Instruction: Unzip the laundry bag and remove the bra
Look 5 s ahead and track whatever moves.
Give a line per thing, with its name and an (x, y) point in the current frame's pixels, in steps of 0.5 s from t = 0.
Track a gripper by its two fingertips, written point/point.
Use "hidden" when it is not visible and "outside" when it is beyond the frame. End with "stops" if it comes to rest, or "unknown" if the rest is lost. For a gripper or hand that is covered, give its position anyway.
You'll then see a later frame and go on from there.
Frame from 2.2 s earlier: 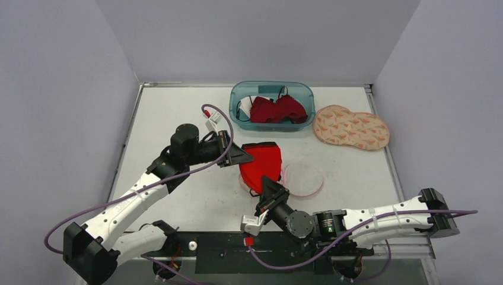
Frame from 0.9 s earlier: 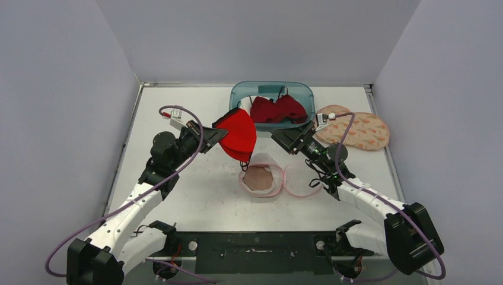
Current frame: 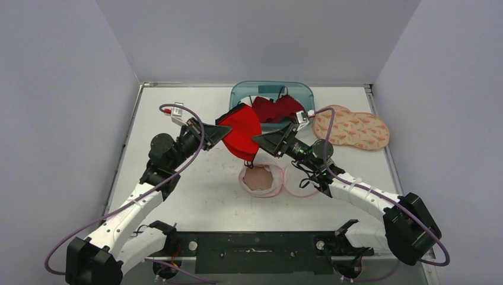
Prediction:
bright red bra: (241, 131) (255, 107) (272, 81) (281, 81) (286, 95) (288, 101) (289, 104) stops
robot's left gripper: (231, 127)/(231, 127) (229, 131)/(233, 126) (206, 145)/(219, 135) (204, 163)/(217, 153) (205, 169)/(218, 158) (207, 170)/(220, 160) (207, 170)/(221, 159) (208, 171)/(222, 160) stops
robot's right gripper: (252, 138)/(254, 141) (252, 138)/(252, 138) (282, 89)/(284, 89) (288, 89)/(290, 90) (291, 102)/(293, 103) (294, 108)/(296, 109) (292, 103)/(303, 109) (293, 88)/(297, 89) (293, 105)/(295, 106) (296, 107)/(300, 108) (284, 100)/(298, 104)

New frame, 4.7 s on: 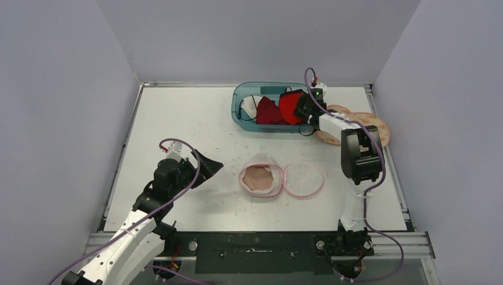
robot's left gripper: (208, 173)/(222, 164) (207, 167)/(222, 161) (224, 177)/(241, 178) (234, 178)/(242, 178) (236, 180)/(236, 180) (228, 187)/(241, 186) (233, 190)/(242, 188) (240, 186)/(245, 185) (239, 189)/(240, 189) (236, 190)/(237, 190) (235, 190)/(235, 189)
robot's right gripper: (294, 111)/(301, 113) (268, 88)/(288, 90) (268, 155)/(286, 149) (263, 183)/(276, 176) (254, 190)/(267, 180) (251, 190)/(265, 180) (250, 191)/(264, 181) (251, 191)/(264, 181) (249, 187)/(263, 177) (236, 187)/(249, 177) (247, 176)/(249, 174)

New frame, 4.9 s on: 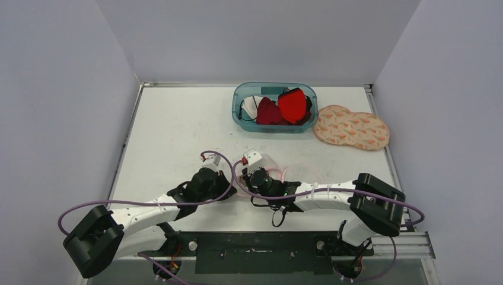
white mesh laundry bag with pink trim: (276, 179) (273, 181) (273, 181) (272, 181) (271, 181) (269, 182) (269, 189) (270, 196) (268, 188) stops
robot's left gripper: (235, 189)/(236, 189) (233, 192)/(233, 192) (232, 193)/(233, 193) (232, 195)/(233, 195) (233, 193)/(233, 193) (232, 192)/(233, 192) (234, 180)/(235, 180) (234, 182)/(235, 182) (230, 183)/(231, 183) (224, 182)/(227, 180) (211, 176)/(228, 168)
robot's right gripper: (246, 177)/(248, 176) (252, 176)/(260, 171) (241, 188)/(257, 176) (241, 186)/(254, 175) (249, 178)/(251, 177) (257, 171)/(259, 170) (247, 192)/(248, 190) (249, 184)/(250, 182) (258, 179)/(260, 177) (254, 179)/(256, 176) (256, 184)/(258, 182)

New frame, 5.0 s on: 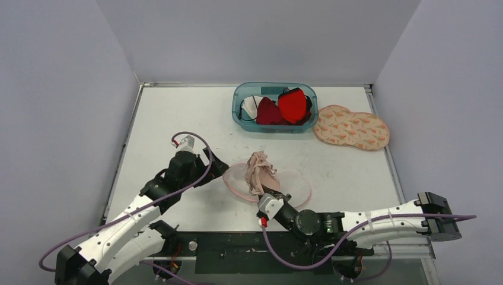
beige bra: (262, 174) (266, 183) (266, 190) (266, 192) (266, 187) (243, 163) (232, 150) stops
robot's left gripper: (210, 174)/(227, 166) (231, 165)/(243, 161) (249, 176)/(258, 181) (260, 191)/(268, 195) (265, 187)/(266, 188) (240, 159)/(241, 159) (230, 145)/(230, 144) (235, 146)/(236, 146) stops
robot's right gripper: (257, 186)/(258, 183) (261, 196)/(262, 195) (259, 204)/(259, 203) (258, 205)/(259, 203) (257, 210)/(260, 202) (234, 208)/(253, 181) (271, 131)/(282, 128) (266, 141)/(270, 144) (246, 148)/(253, 150) (244, 152)/(248, 153) (242, 155)/(243, 155)

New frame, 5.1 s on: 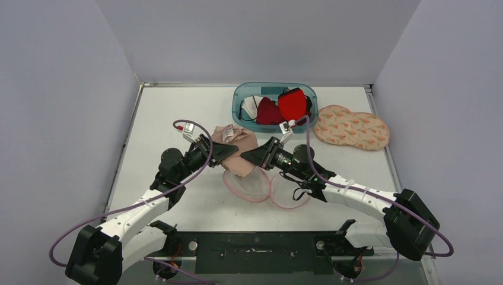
beige bra: (236, 149) (242, 148) (264, 125) (289, 95) (280, 98) (279, 104) (281, 106) stops
robot's left gripper: (236, 148)/(237, 146) (232, 153)/(238, 147) (215, 152)/(226, 147) (211, 164)/(223, 156) (211, 174)/(223, 166) (212, 175)/(224, 166) (212, 176)/(224, 167) (211, 175)/(224, 167) (207, 177)/(224, 170) (210, 174)/(228, 170) (210, 171)/(229, 170)
robot's right gripper: (242, 155)/(243, 155) (246, 152)/(247, 152) (273, 127)/(276, 127) (295, 98)/(297, 98) (284, 94)/(286, 95) (283, 105)/(285, 106) (282, 106)/(296, 110) (288, 91)/(297, 94) (286, 113)/(292, 116) (281, 98)/(298, 104) (288, 150)/(306, 154)

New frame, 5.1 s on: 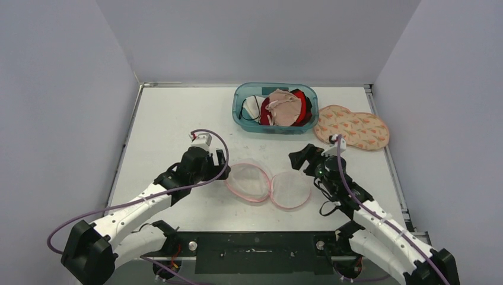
white mesh laundry bag with pink trim: (266, 185) (266, 185) (267, 185) (268, 184) (271, 168) (274, 151) (274, 154) (273, 160) stops
robot's left gripper: (211, 168)/(229, 168) (221, 164)/(234, 166) (228, 168)/(229, 168) (227, 172)/(228, 172) (227, 177)/(228, 177) (231, 158)/(232, 157) (237, 159)/(238, 158) (235, 166)/(237, 166) (229, 163)/(241, 159) (232, 165)/(246, 161) (227, 170)/(242, 166)
robot's right gripper: (290, 154)/(308, 158) (296, 168)/(313, 172) (295, 178)/(312, 185) (297, 183)/(314, 193) (298, 187)/(302, 190) (311, 137)/(313, 138) (318, 135)/(320, 135) (309, 146)/(312, 146) (304, 147)/(306, 147) (298, 145)/(300, 145) (295, 142)/(297, 142)

